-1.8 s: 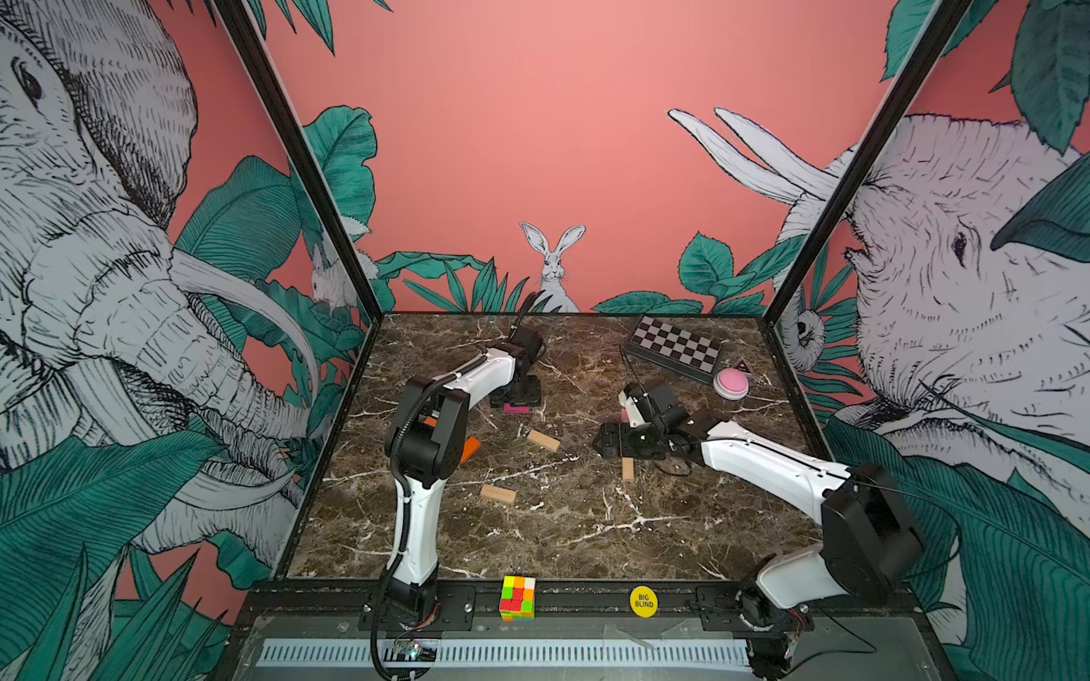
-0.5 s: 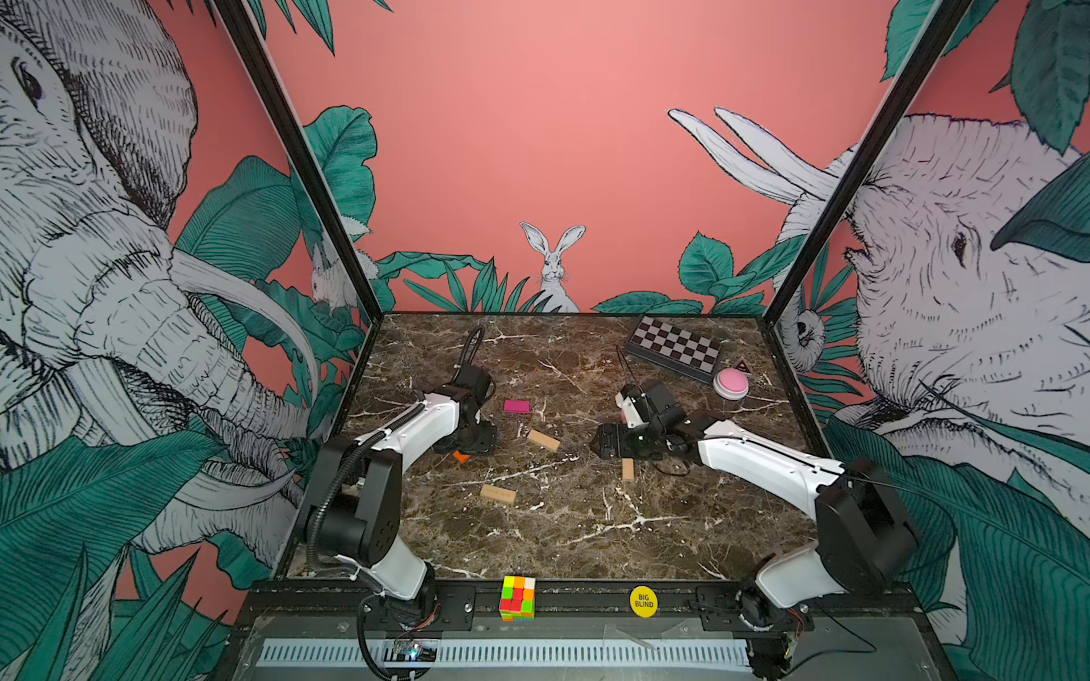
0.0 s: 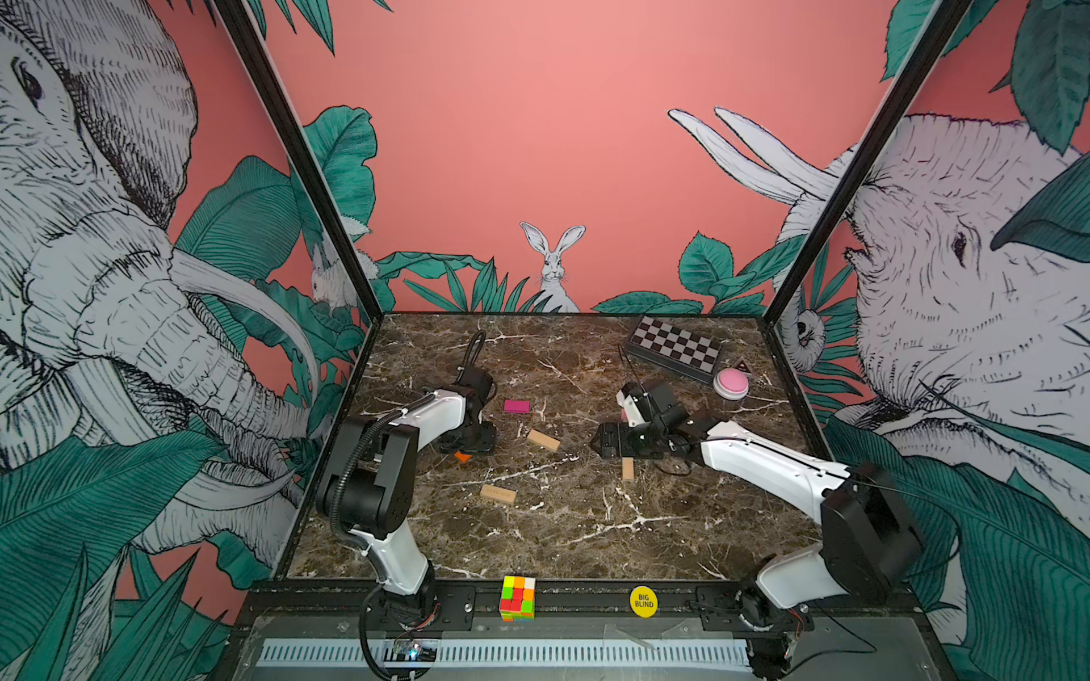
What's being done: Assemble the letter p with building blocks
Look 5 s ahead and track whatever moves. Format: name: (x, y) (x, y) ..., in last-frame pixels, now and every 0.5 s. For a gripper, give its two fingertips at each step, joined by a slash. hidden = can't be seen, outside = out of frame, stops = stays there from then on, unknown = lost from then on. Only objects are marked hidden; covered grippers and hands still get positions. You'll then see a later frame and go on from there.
orange block: (468, 451) hidden hidden (477, 451) (478, 450) (479, 449) (479, 449) (479, 449) (480, 449) (513, 416) (534, 413)
robot's left gripper: (457, 450)/(486, 451) (459, 459)/(482, 459) (465, 456)/(485, 457) (471, 451)/(485, 451) (502, 417)/(519, 418) (465, 445)/(494, 443) (469, 448)/(492, 446) (472, 451)/(490, 449) (478, 450)/(489, 449) (513, 406)/(525, 405) (538, 406)/(549, 407)

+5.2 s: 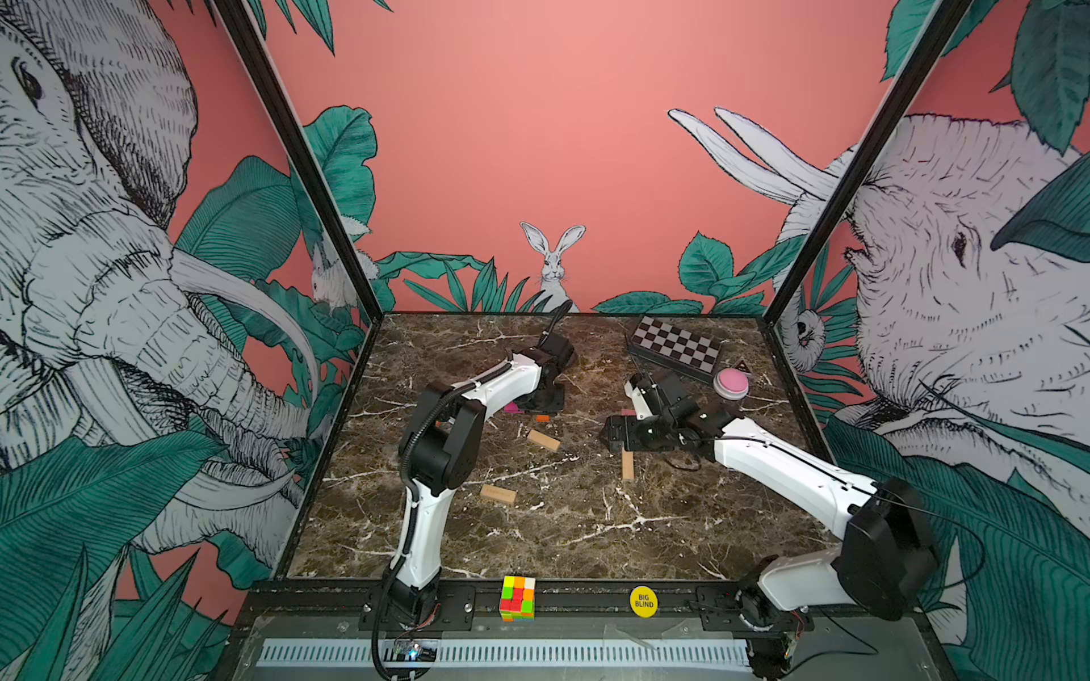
orange block: (542, 412) (536, 426) (532, 436) (539, 425) stops
robot's left gripper: (538, 410)/(549, 411) (535, 426)/(546, 426) (528, 438)/(539, 439) (535, 425)/(546, 426) stops

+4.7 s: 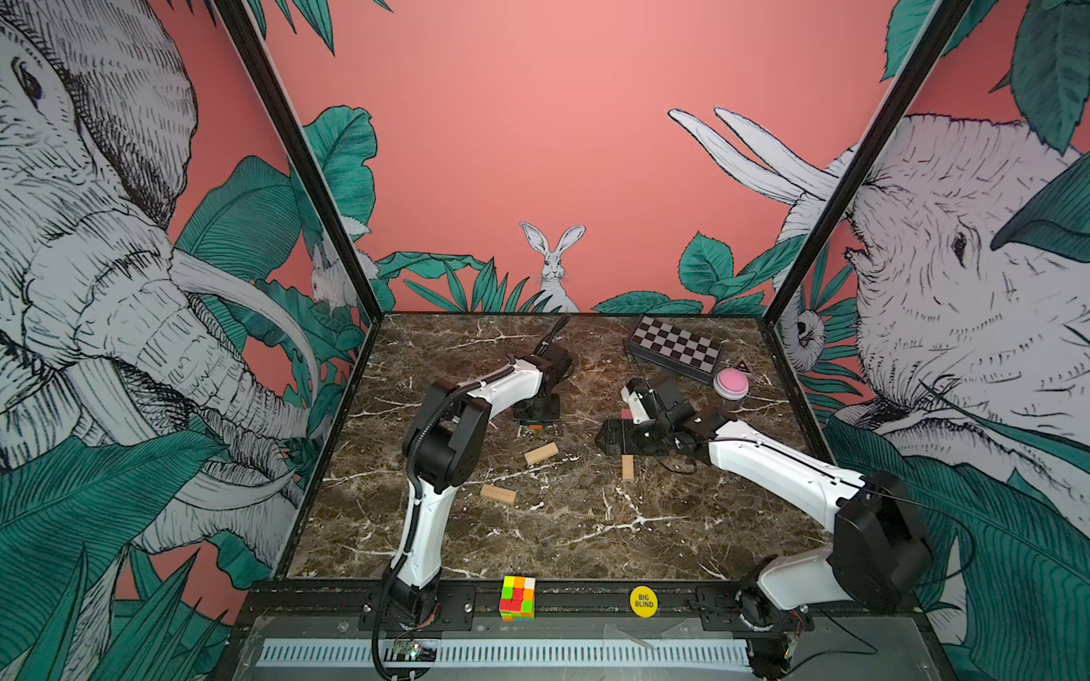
robot's left gripper: (530, 422)/(542, 422) (529, 422)/(541, 422) (529, 422)/(541, 422) (529, 421)/(541, 421) (528, 421)/(541, 421) (528, 421)/(541, 421) (528, 420)/(540, 421) (527, 420)/(540, 421) (524, 421)/(541, 421) (511, 403)/(540, 405) (418, 422)/(461, 413)

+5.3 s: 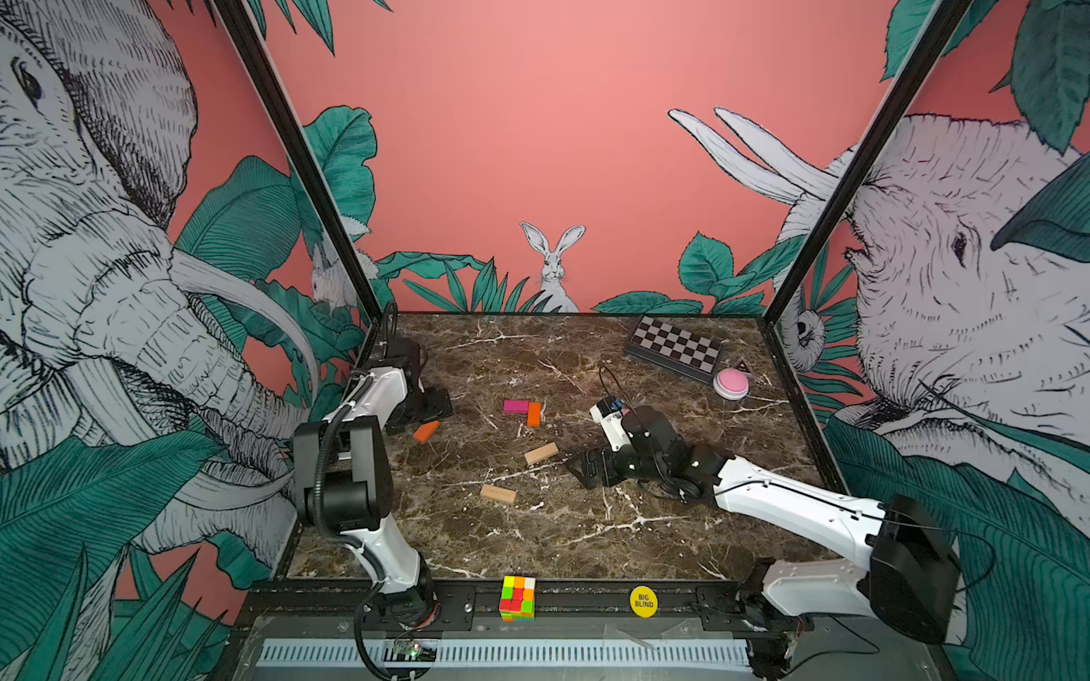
wooden block: (497, 494) (497, 494) (497, 494) (497, 494) (497, 494) hidden (496, 492) (488, 448) (499, 437) stops
robot's left gripper: (407, 428)/(447, 415) (407, 434)/(444, 420) (416, 434)/(456, 418) (453, 488)/(493, 470) (482, 498)/(507, 475) (492, 507)/(508, 489) (493, 497)/(501, 490) (486, 440)/(496, 439) (499, 440)/(508, 441) stops
robot's right gripper: (567, 464)/(600, 451) (573, 463)/(608, 451) (572, 461)/(607, 449) (576, 444)/(610, 440) (582, 449)/(616, 444) stops

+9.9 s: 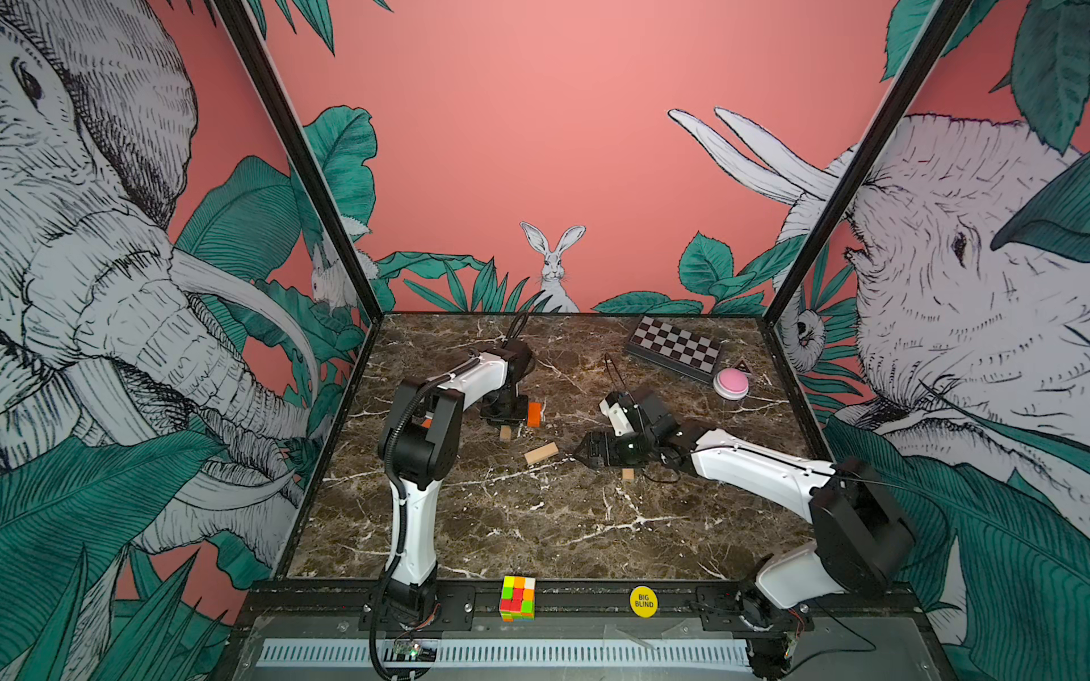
robot's left gripper: (504, 428)/(513, 429) (504, 429)/(513, 429) (505, 429)/(514, 429) (505, 429)/(514, 429) (498, 427)/(519, 428) (484, 425)/(511, 424) (418, 438)/(458, 417) (414, 449)/(444, 423) (417, 442)/(441, 420) (420, 438)/(439, 422) (468, 424)/(492, 415)

